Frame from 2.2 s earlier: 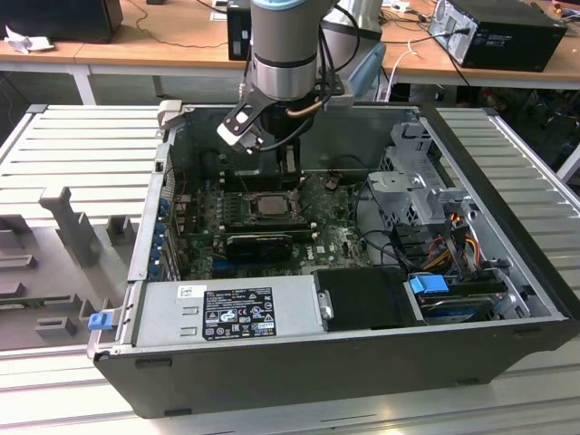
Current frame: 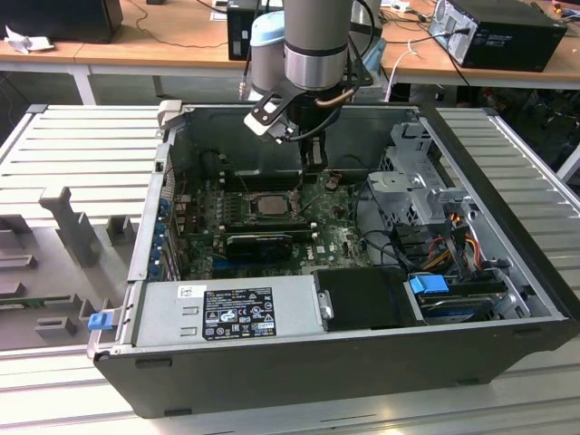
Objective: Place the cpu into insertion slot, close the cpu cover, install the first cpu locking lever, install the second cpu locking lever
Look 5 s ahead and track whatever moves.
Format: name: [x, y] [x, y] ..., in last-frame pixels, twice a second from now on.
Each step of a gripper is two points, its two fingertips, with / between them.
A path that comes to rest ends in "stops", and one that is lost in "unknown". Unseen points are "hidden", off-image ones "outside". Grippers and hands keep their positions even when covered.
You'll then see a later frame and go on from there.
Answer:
gripper: [309, 183]/[309, 183] [313, 182]/[313, 182] [323, 181]/[323, 181] [333, 182]/[333, 182] [332, 186]/[332, 186] [332, 187]/[332, 186] [328, 187]/[328, 187] [322, 187]/[322, 187] [319, 187]/[319, 187] stops

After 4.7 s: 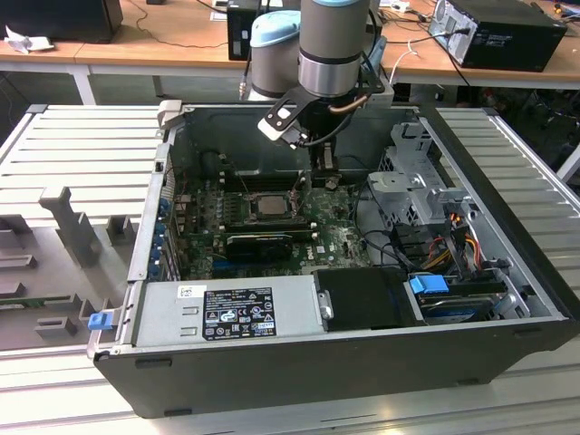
metal CPU socket cover: [298, 190] [298, 190] [296, 190] [293, 190] [285, 197] [277, 203] stops
gripper: [317, 187]/[317, 187] [316, 187]/[316, 187] [313, 187]/[313, 187] [304, 187]/[304, 187] [293, 188]/[293, 187] [284, 189]/[283, 189] [280, 194]/[280, 194] [275, 197]/[275, 197] [273, 197]/[273, 197] stops

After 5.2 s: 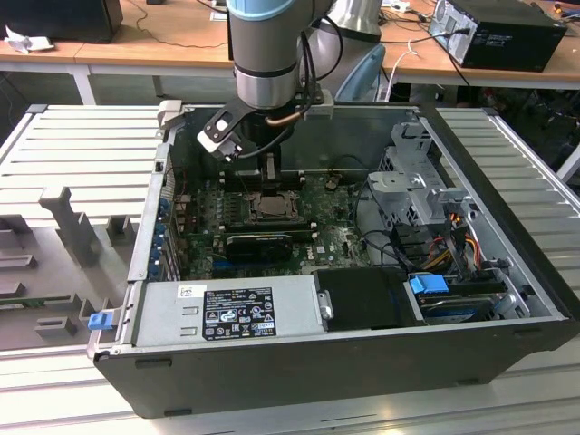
gripper: [270, 196]/[270, 196] [270, 193]/[270, 193] [270, 186]/[270, 186] [270, 176]/[270, 176] [269, 176]/[269, 176] [266, 178]/[266, 178] stops

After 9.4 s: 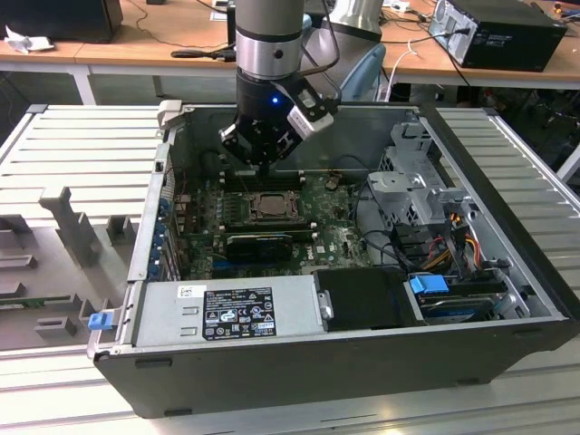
gripper: [262, 182]/[262, 182] [262, 182]/[262, 182] [263, 183]/[262, 183] [262, 183]/[262, 183] [262, 184]/[262, 184] [262, 184]/[262, 184] [261, 182]/[261, 182] [246, 181]/[246, 181] [234, 179]/[233, 179] [224, 175]/[224, 176] [225, 172]/[225, 172]

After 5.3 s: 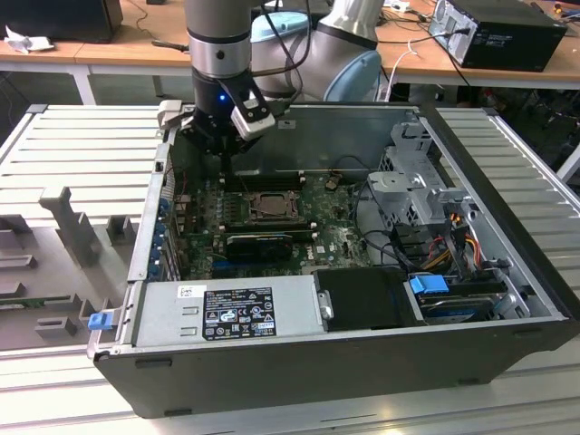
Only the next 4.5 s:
metal CPU locking lever: [241, 179] [244, 178] [248, 177] [251, 177] [263, 182] [268, 185] stops
gripper: [229, 172]/[229, 172] [237, 172]/[236, 172] [242, 172]/[241, 172] [245, 172]/[245, 172] [248, 172]/[248, 172] [255, 172]/[255, 172] [259, 173]/[259, 173] [262, 172]/[262, 172] [265, 177]/[264, 177] [270, 180]/[270, 180]

